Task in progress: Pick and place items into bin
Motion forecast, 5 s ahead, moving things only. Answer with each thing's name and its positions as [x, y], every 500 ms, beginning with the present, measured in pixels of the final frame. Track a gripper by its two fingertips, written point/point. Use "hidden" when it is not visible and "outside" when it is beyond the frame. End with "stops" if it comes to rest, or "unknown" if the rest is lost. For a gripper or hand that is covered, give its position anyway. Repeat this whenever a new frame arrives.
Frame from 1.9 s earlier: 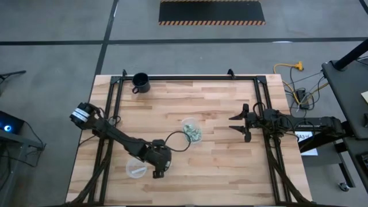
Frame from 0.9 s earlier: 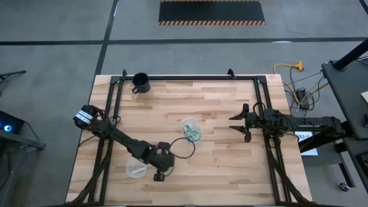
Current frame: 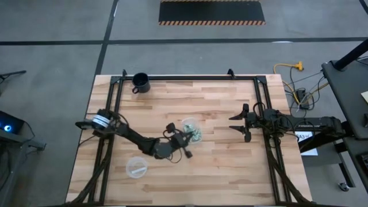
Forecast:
robot's left gripper: [194, 132]/[194, 133] [194, 127]/[194, 127] [194, 127]/[194, 127] [194, 127]/[194, 128] [194, 128]/[195, 129] [192, 125]/[198, 131] [192, 125]/[198, 131] [202, 131]/[206, 138] [194, 129]/[195, 137] [166, 125]/[166, 133] [156, 123]/[155, 131]

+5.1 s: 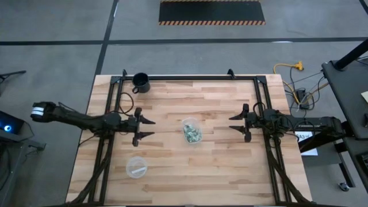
robot's left gripper: [155, 123]/[155, 131] [150, 123]/[149, 131] stops

